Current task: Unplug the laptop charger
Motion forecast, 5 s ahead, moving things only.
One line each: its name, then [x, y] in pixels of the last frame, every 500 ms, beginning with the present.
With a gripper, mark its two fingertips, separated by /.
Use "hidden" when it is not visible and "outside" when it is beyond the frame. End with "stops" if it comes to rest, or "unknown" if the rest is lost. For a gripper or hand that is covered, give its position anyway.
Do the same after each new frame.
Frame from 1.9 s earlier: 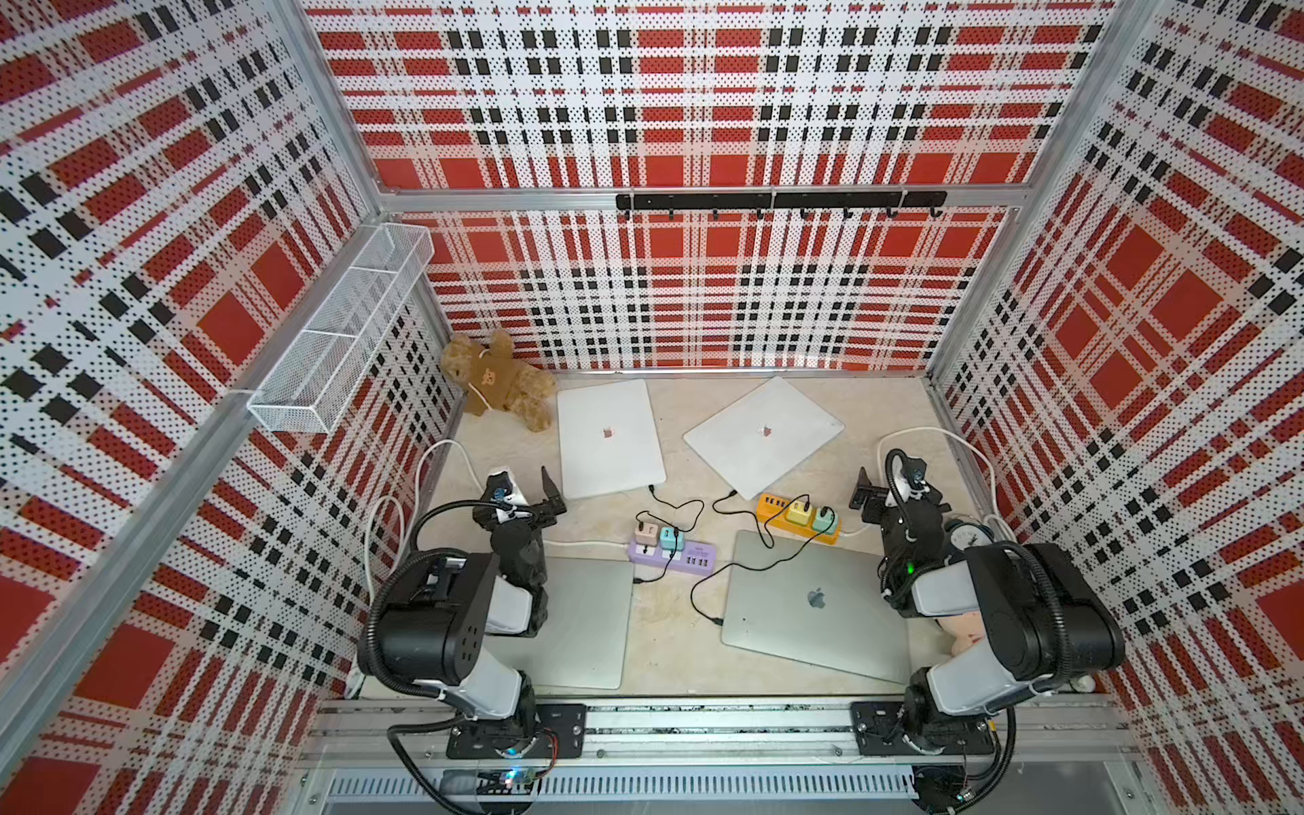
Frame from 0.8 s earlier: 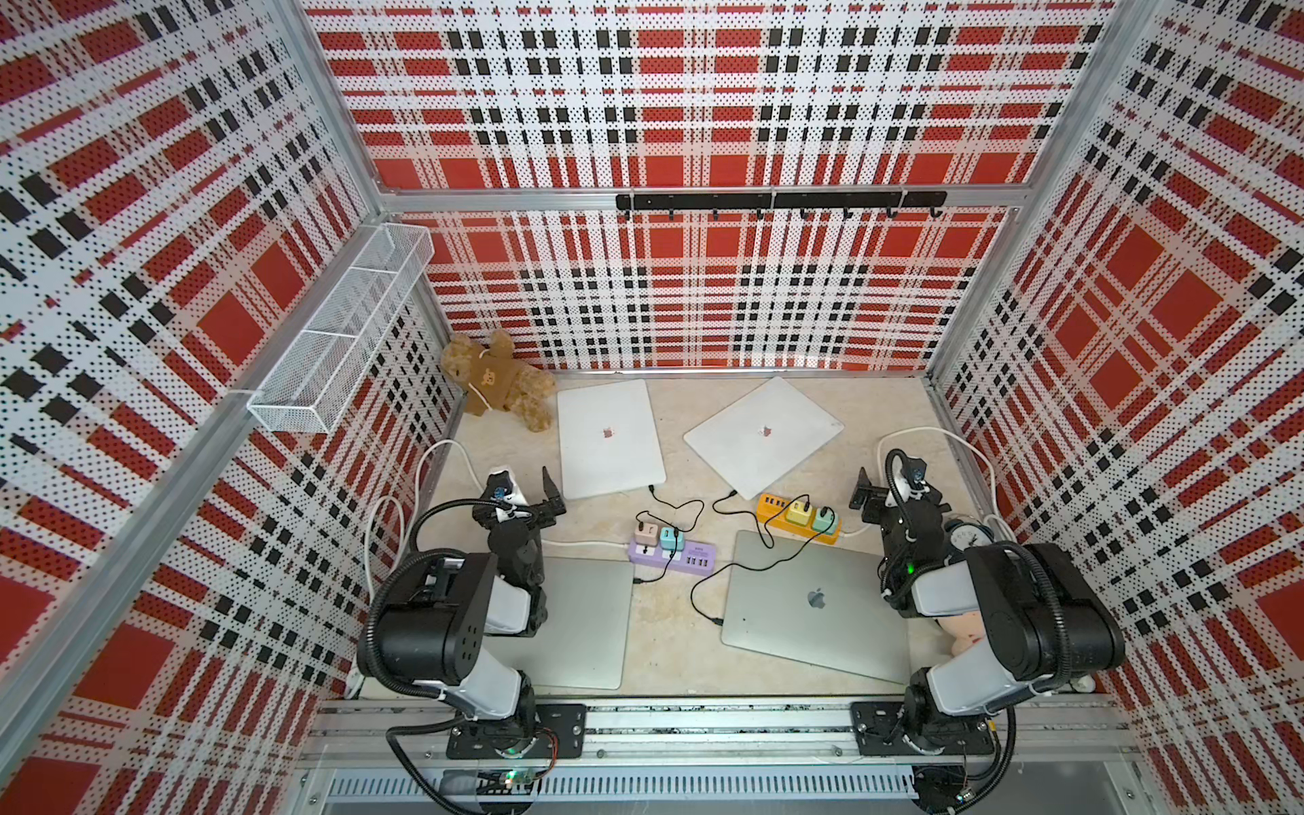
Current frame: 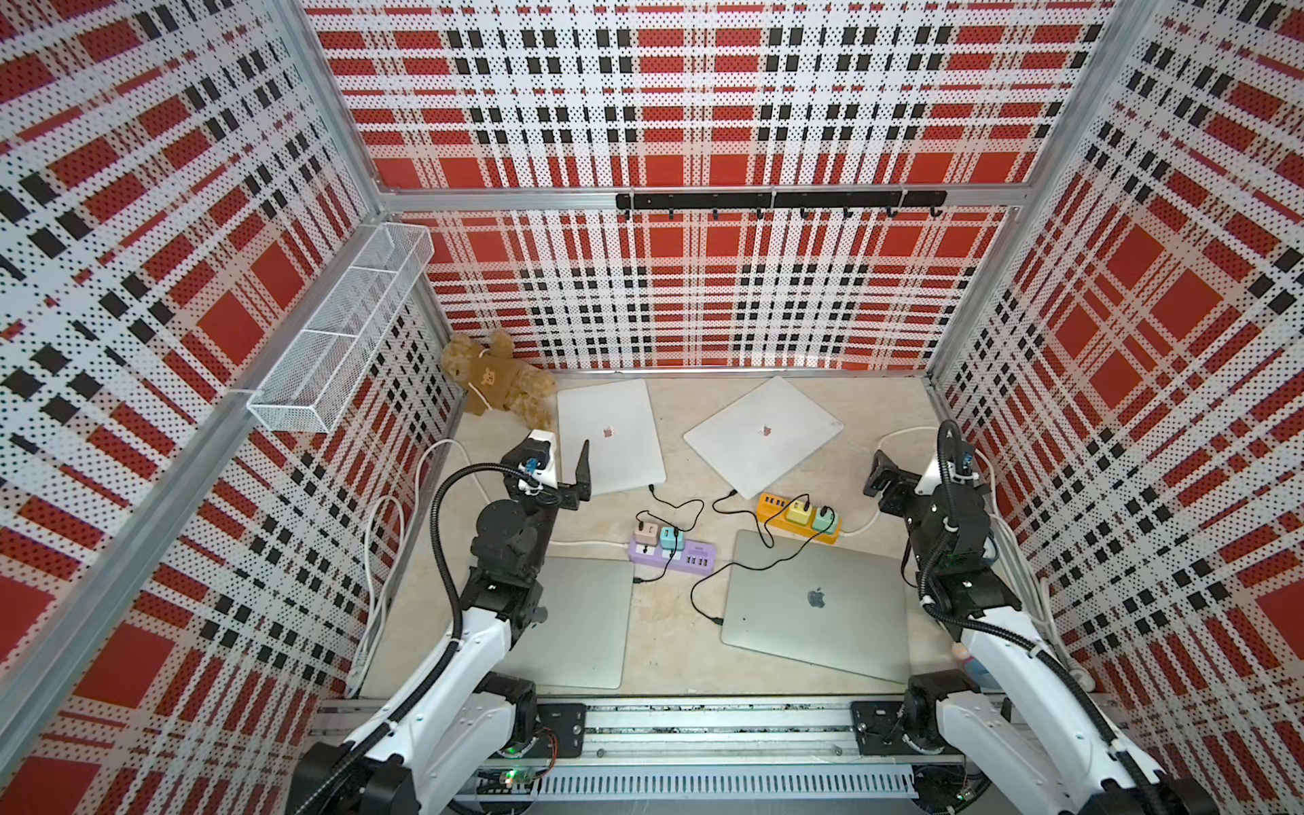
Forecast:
robot's left gripper: [537, 434]/[588, 444] [625, 474]/[655, 506] [677, 539]/[690, 578] [702, 589]/[703, 619] [704, 606]/[702, 627] [710, 611]/[708, 629] [711, 615]/[709, 632] [717, 614]/[714, 631] stops
robot's right gripper: [878, 454]/[933, 469] [834, 515]/[877, 530] [808, 557]/[845, 568] [789, 597]/[821, 604] [778, 611]/[804, 616] [771, 616]/[793, 620] stops

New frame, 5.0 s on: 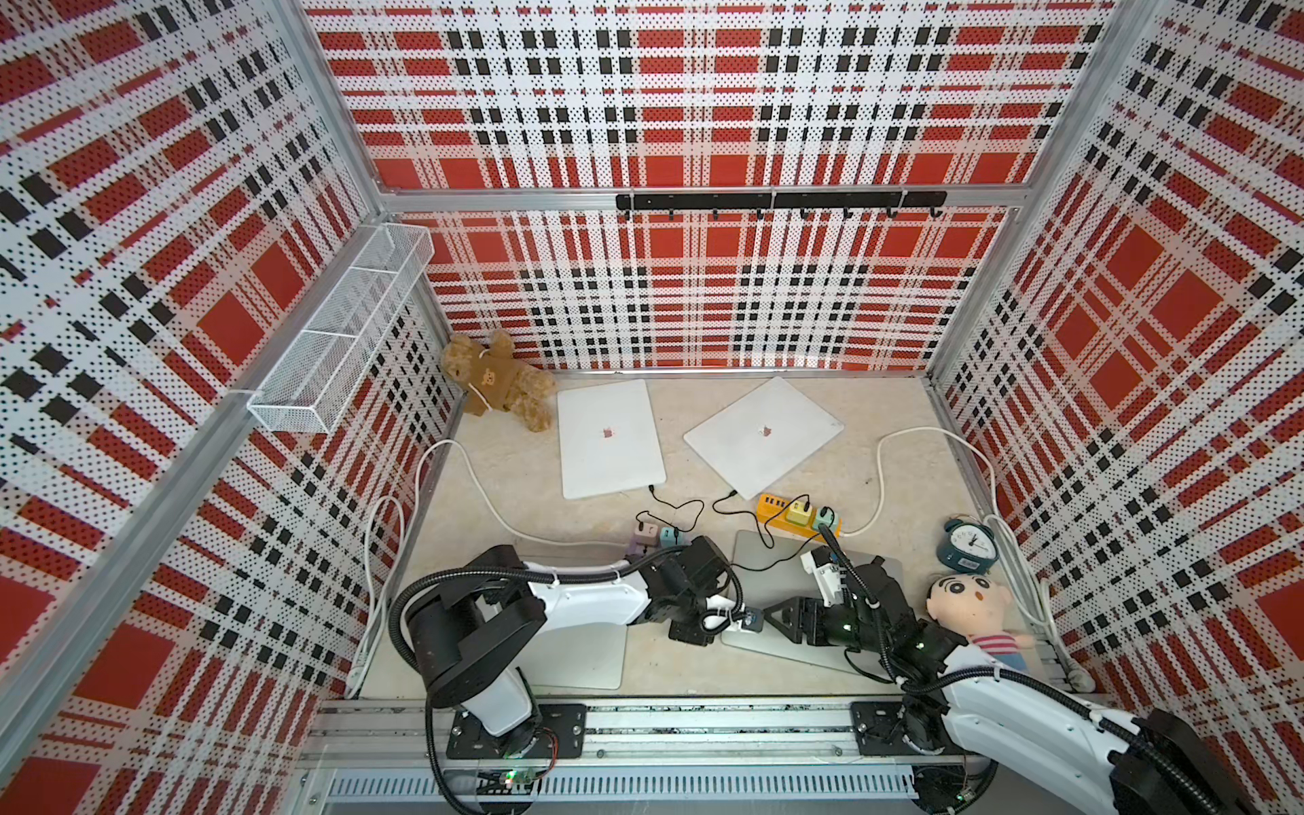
robot's left gripper: [719, 619]/[718, 626] [719, 618]/[717, 624] [717, 618]/[716, 624] [712, 608]/[711, 614] [728, 590]/[727, 612] [741, 520]/[751, 534] [738, 469]/[744, 470] [762, 481]/[763, 481] [776, 488]/[777, 488] [772, 502]/[773, 502] [768, 496]/[769, 496]
robot's right gripper: [765, 616]/[784, 618] [766, 617]/[784, 618] [766, 617]/[784, 618] [767, 616]/[787, 617] [788, 592]/[816, 596] [817, 532]/[857, 544] [829, 525]/[872, 538] [825, 516]/[866, 529] [817, 512]/[856, 525] [809, 512]/[846, 523] [807, 511]/[843, 522]

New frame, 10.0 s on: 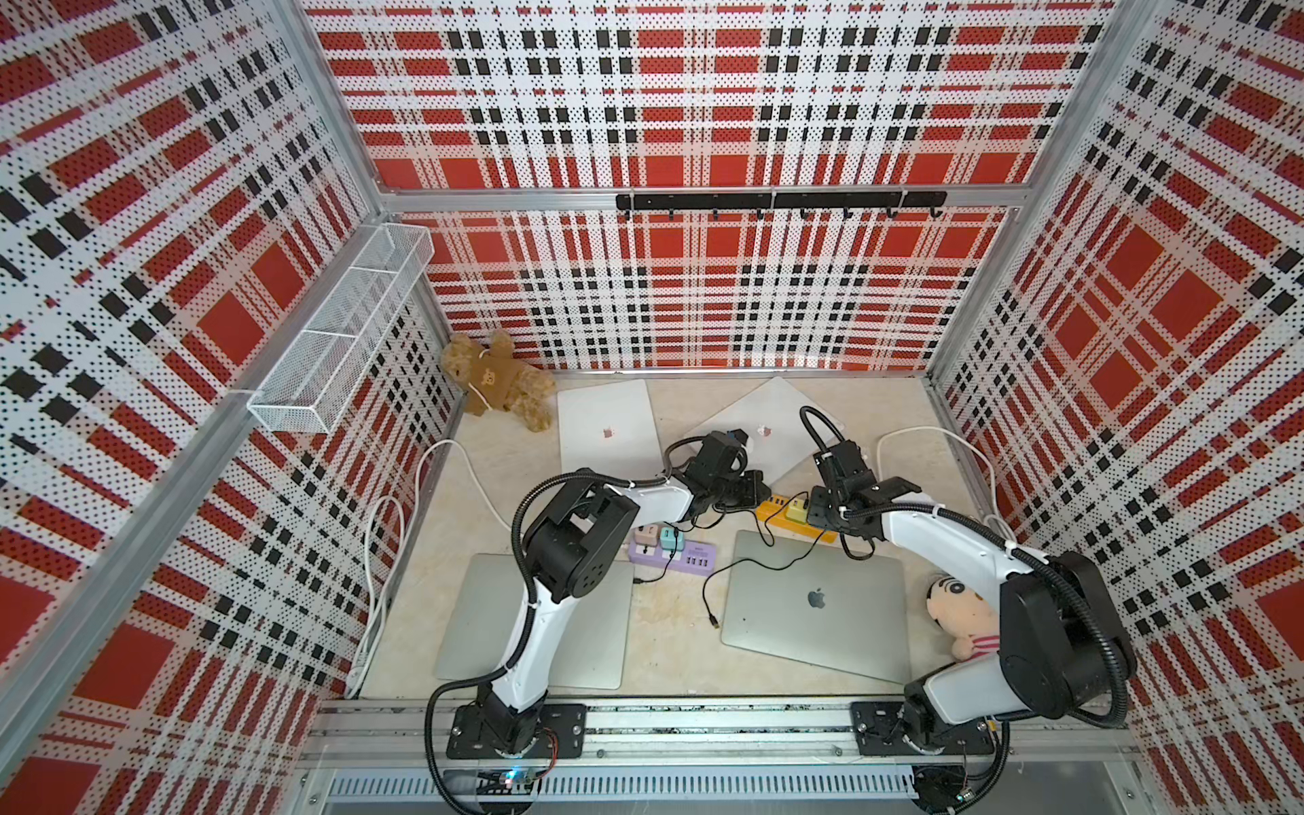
robot's left gripper: [769, 495]/[770, 495] [769, 495]/[770, 495] [769, 496]/[770, 496] [769, 497]/[770, 497] [769, 497]/[770, 497] [769, 497]/[770, 497] [771, 497]/[772, 497] [772, 502]/[773, 502] [764, 466]/[765, 466] [673, 464]/[674, 463] [580, 451]/[581, 450]
robot's right gripper: [815, 510]/[837, 515] [814, 510]/[835, 516] [815, 511]/[836, 517] [815, 510]/[836, 516] [815, 510]/[836, 516] [816, 508]/[838, 513] [823, 501]/[845, 506] [822, 491]/[845, 496] [813, 483]/[836, 487] [755, 487]/[778, 482] [696, 543]/[713, 525]

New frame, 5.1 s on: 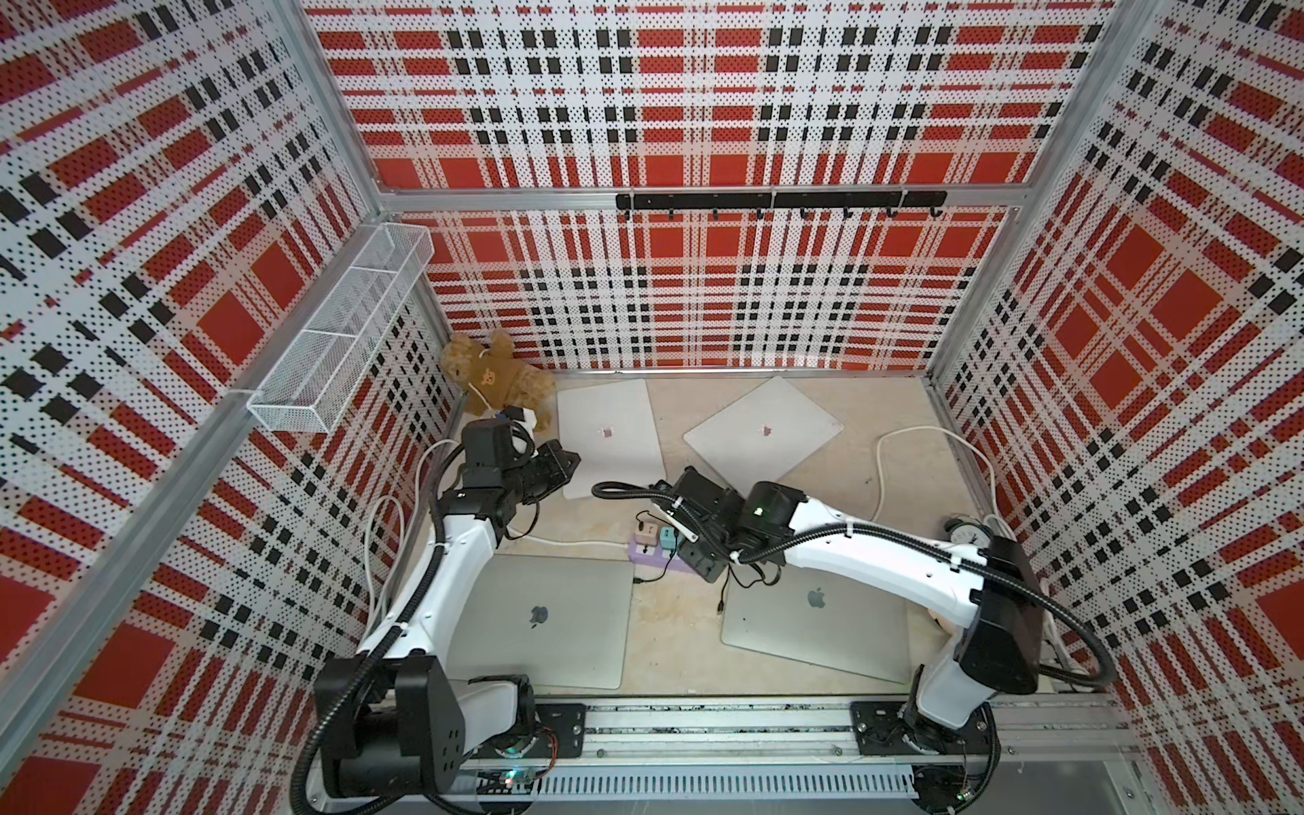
black charging cable: [744, 581] [737, 603] [729, 614] [725, 617] [712, 615] [689, 603] stops
robot's left gripper: [577, 459]/[578, 458] [555, 469]/[556, 469] [547, 469]/[548, 469] [548, 469]/[548, 469] [548, 470]/[549, 469] [551, 474]/[551, 473] [576, 469]/[579, 467] [612, 459]/[619, 457] [664, 467]/[676, 467] [691, 483]/[705, 489] [718, 499]/[732, 507]
robot's right gripper: [691, 554]/[706, 535] [688, 605]/[696, 581] [685, 628]/[690, 603] [688, 639]/[692, 613] [680, 642]/[684, 616] [672, 648]/[679, 612] [647, 610]/[660, 570] [693, 549]/[720, 518] [753, 497]/[788, 493] [745, 470]/[781, 472] [771, 452]/[804, 463]

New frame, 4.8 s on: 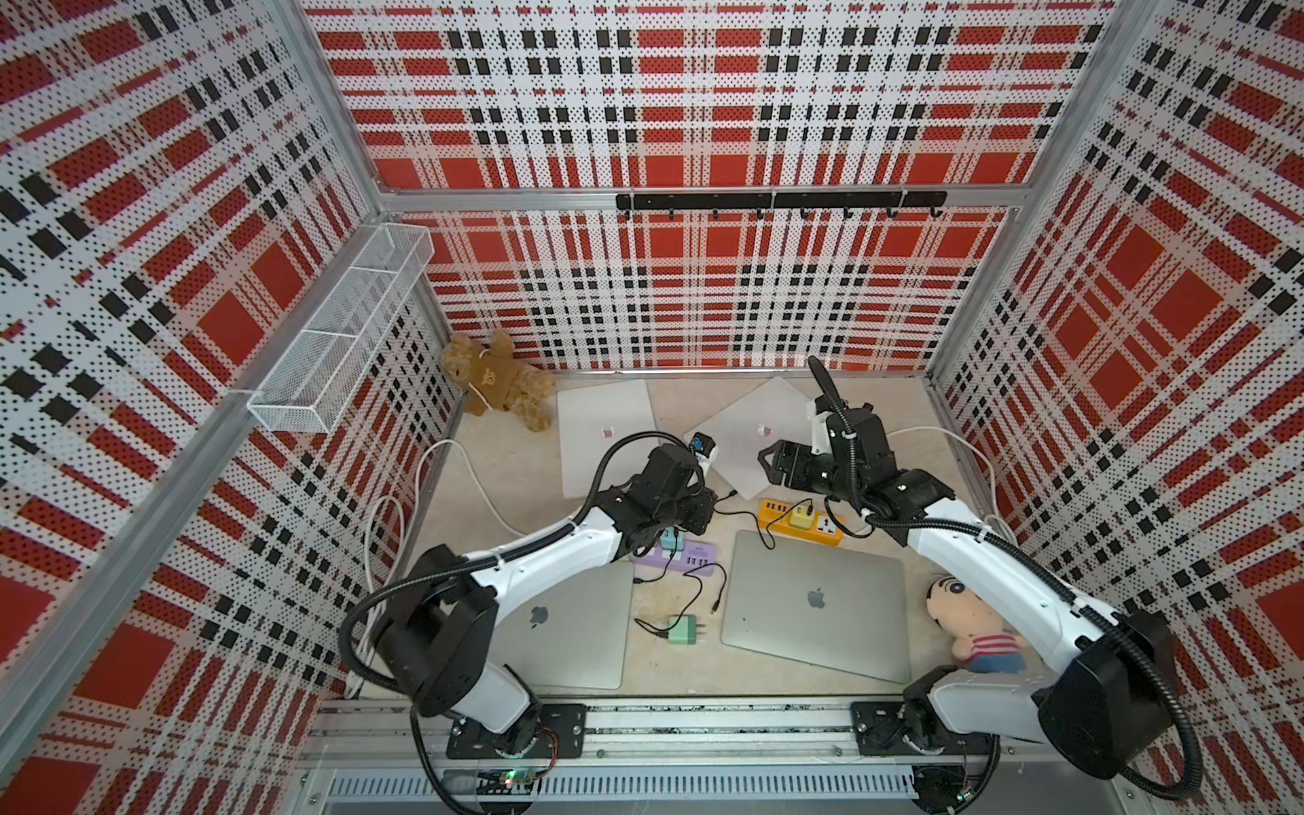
robot's left gripper: [703, 494]/[717, 501] [734, 487]/[747, 494] [729, 487]/[741, 494] stops

